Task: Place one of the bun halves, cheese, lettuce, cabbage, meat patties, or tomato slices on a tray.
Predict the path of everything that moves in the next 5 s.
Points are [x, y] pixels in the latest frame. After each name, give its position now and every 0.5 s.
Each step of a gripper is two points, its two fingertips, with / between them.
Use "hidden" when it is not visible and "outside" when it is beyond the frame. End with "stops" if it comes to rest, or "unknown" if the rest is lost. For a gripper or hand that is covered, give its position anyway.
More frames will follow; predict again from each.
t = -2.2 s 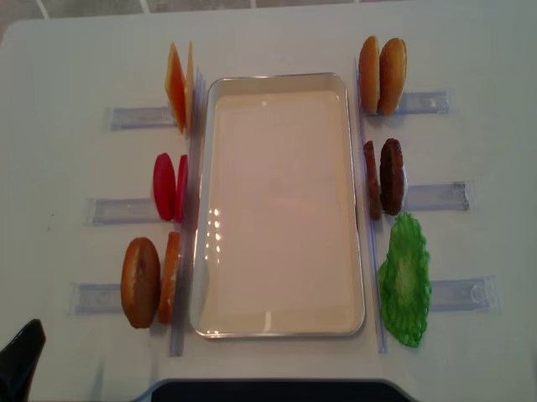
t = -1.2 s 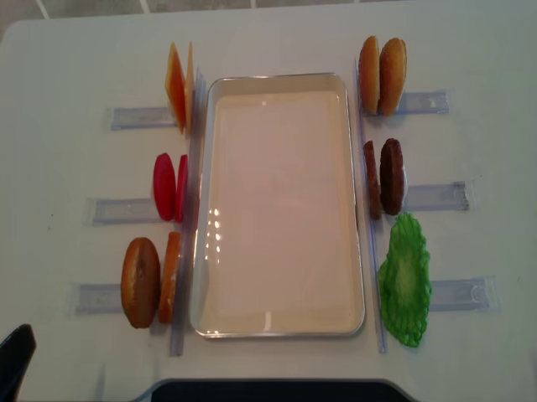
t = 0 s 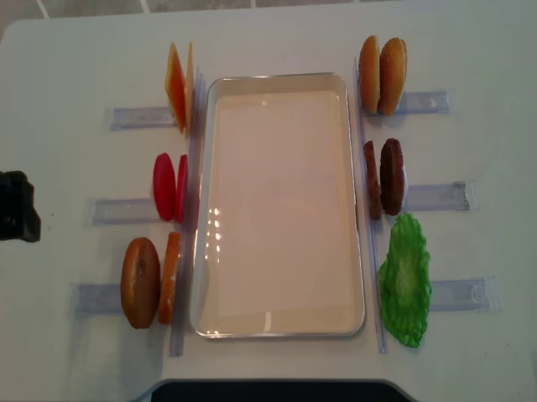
black robot gripper: [35, 240]/[0, 245] [70, 245]/[16, 249] [104, 251]/[31, 254] [149, 260]/[76, 262] [183, 265]/[118, 267] [191, 263]/[130, 265] [198, 261]/[142, 262] [201, 260]/[148, 262] [198, 261]/[151, 263] [191, 263]/[154, 264] [182, 265]/[157, 266]

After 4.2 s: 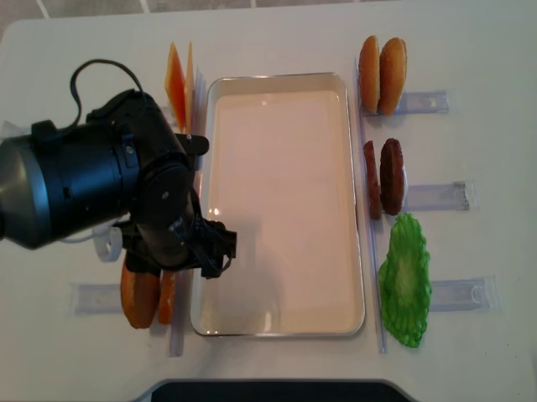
bun half with white cut face: [170, 278] [168, 279] [166, 279] [161, 274] [144, 254] [164, 234] [221, 213] [267, 193] [279, 212] [289, 228] [289, 232]
black robot gripper: [196, 261]/[153, 263] [187, 264]/[156, 265] [179, 267]/[159, 267] [170, 263]/[155, 263] [148, 244]/[133, 247] [164, 224]/[150, 231] [215, 207]/[201, 215] [255, 186]/[244, 196] [268, 205]/[257, 214] [279, 222]/[269, 231] [279, 225]/[269, 235]

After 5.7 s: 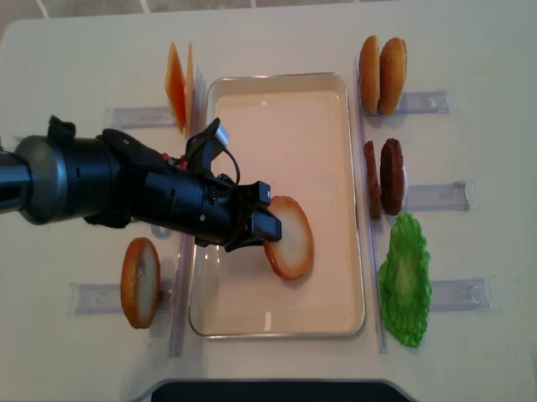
bun half with white cut face: [289, 238] [289, 238] [285, 241] [280, 246] [277, 249] stops
black robot gripper: [280, 231]/[270, 241] [280, 231]/[270, 241] [281, 232]/[264, 247] [282, 235]/[255, 254] [278, 238]/[246, 257] [268, 218]/[233, 233] [247, 180]/[206, 189] [226, 142]/[179, 145] [178, 130]/[129, 131] [122, 124]/[72, 125] [64, 124]/[15, 127]

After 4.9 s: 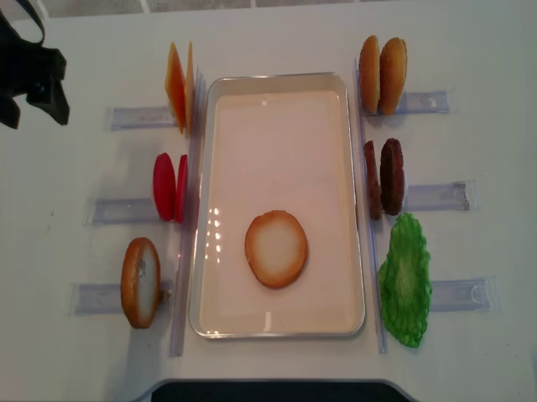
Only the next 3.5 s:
black robot gripper: [65, 124]/[15, 127] [63, 124]/[13, 126] [31, 99]/[0, 100] outside outside [20, 327]/[14, 327] [43, 331]/[36, 332] [53, 330]/[46, 330]

